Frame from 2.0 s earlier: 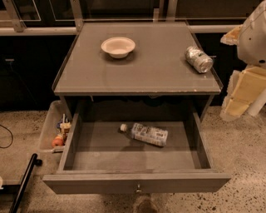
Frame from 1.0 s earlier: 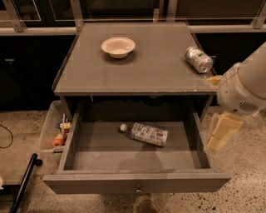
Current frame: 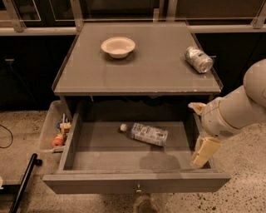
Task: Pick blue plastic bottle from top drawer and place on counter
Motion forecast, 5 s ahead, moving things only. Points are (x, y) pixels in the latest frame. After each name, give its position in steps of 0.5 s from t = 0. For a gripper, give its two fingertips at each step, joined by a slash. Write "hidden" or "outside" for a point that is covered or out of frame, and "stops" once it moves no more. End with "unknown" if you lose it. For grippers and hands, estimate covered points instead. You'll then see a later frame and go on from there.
clear plastic bottle with blue label: (145, 134) (145, 134) (145, 134) (145, 134) (145, 134) (145, 134) (145, 134) (145, 134) (146, 136) (147, 138) (151, 141)
robot gripper with yellow fingers: (189, 105)/(194, 166) (182, 107)/(184, 163) (176, 109)/(175, 161) (169, 110)/(166, 158) (159, 112)/(156, 157) (152, 113)/(149, 157) (149, 113)/(146, 156) (145, 120)/(142, 148) (145, 124)/(142, 145) (146, 126)/(144, 146) (149, 129)/(147, 150)

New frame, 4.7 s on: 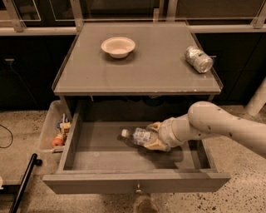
clear plastic bottle with blue label: (148, 139) (152, 142) (162, 130) (176, 106) (189, 82) (187, 80) (182, 72) (175, 64) (166, 63) (159, 66) (156, 66)
robot gripper with yellow fingers: (147, 127)/(144, 146) (150, 129)/(148, 151) (158, 116)/(158, 139) (172, 93)/(173, 115) (185, 67)/(184, 90) (183, 66)/(183, 88) (179, 58)/(178, 80) (172, 51)/(171, 71) (164, 51)/(162, 69) (157, 54)/(156, 71) (154, 55)/(153, 71)

